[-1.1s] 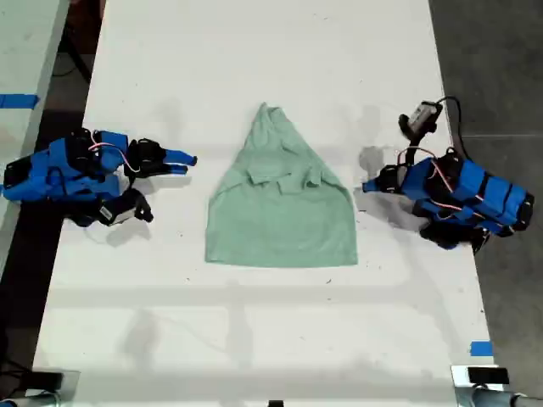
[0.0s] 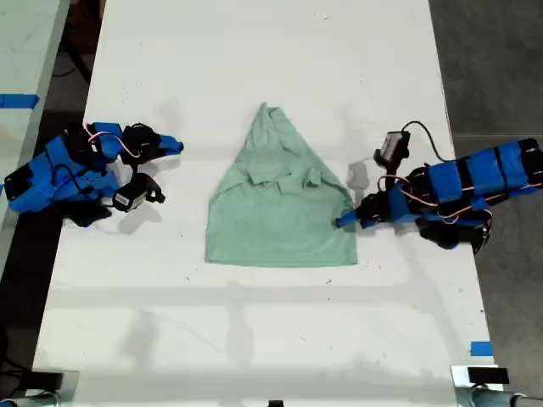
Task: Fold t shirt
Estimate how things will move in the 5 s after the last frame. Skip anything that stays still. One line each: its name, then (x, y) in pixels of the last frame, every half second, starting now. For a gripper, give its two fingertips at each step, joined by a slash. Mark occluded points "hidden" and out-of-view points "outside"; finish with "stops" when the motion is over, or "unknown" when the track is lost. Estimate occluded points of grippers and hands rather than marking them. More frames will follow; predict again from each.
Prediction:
green t-shirt: (280, 203) (287, 204) (279, 203) (271, 202) stops
robot's right gripper: (364, 225)/(346, 222) (361, 217)/(360, 216) (345, 198)/(344, 198) (286, 215)/(284, 215) (297, 203)/(282, 207) (356, 200)/(355, 200) (363, 194)/(362, 194) stops

